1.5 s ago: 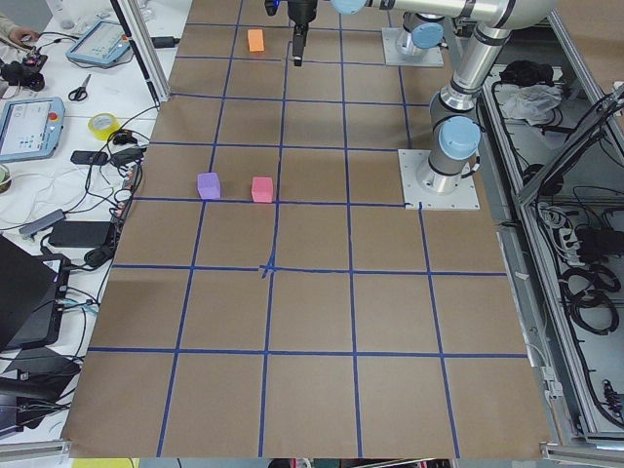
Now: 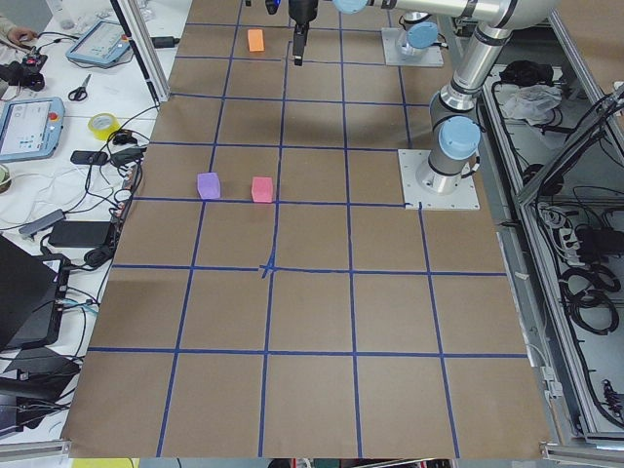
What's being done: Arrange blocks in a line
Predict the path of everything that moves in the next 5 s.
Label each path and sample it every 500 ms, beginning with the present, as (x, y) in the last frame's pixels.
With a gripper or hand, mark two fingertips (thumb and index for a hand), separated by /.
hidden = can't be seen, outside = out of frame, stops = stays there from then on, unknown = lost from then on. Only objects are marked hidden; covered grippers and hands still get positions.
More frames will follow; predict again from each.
orange block: (255, 40) (255, 40) (255, 40) (256, 39) (254, 40) (244, 51) (239, 69) (243, 86) (248, 94) (253, 94) (253, 96)
robot's right gripper: (249, 7)/outside (246, 35)/(246, 23) (252, 45)/(250, 34) (254, 47)/(253, 37) (254, 46)/(253, 39) (242, 57)/(242, 49) (227, 76)/(231, 68) (232, 96)/(237, 89) (246, 100)/(248, 91) (249, 101)/(251, 92) (250, 107)/(252, 97)

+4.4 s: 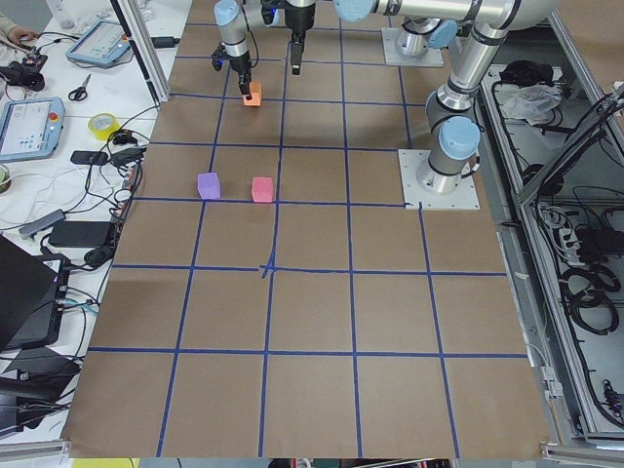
robot's left gripper: (296, 75)/(298, 57) (296, 75)/(298, 56) (296, 75)/(298, 56) (296, 72)/(298, 53) (296, 72)/(299, 53) (294, 74)/(298, 55) (281, 80)/(284, 60) (263, 87)/(265, 68) (250, 91)/(251, 73) (249, 99)/(250, 82) (251, 105)/(252, 88)
robot's right gripper: (249, 100)/(250, 91) (250, 106)/(252, 97) (249, 89)/(251, 75) (259, 27)/(262, 14) outside outside outside stops

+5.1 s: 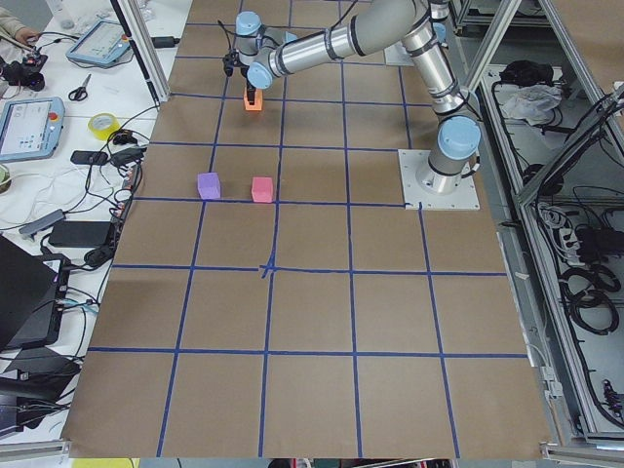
orange block: (253, 98) (249, 96) (242, 104) (236, 127) (233, 155) (232, 166) (231, 177) (232, 182) (234, 185) stops
human hand: (31, 42)/(40, 36) (31, 42)/(40, 36) (31, 42)/(40, 36) (32, 43)/(39, 37) (32, 43)/(38, 38) (33, 39)/(39, 34) (34, 35)/(41, 30) (34, 34)/(41, 30) (35, 34)/(42, 30) (36, 33)/(43, 29) (38, 23)/(46, 22)
robot's left gripper: (252, 106)/(253, 89) (249, 100)/(249, 90) (239, 109)/(238, 99) (235, 132)/(235, 121) (231, 162)/(232, 150) (227, 174)/(229, 162) (228, 185)/(230, 172) (230, 190)/(232, 178) (232, 192)/(233, 180) stops

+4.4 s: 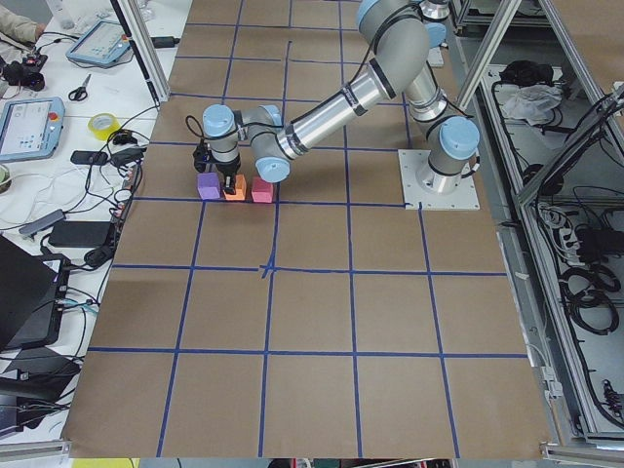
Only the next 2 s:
human hand: (35, 35)/(43, 30) (38, 25)/(45, 24) (41, 15)/(48, 17) stops
robot's left gripper: (233, 194)/(234, 181) (231, 195)/(233, 180) (230, 189)/(232, 168) (243, 137)/(247, 117) (274, 82)/(279, 64)

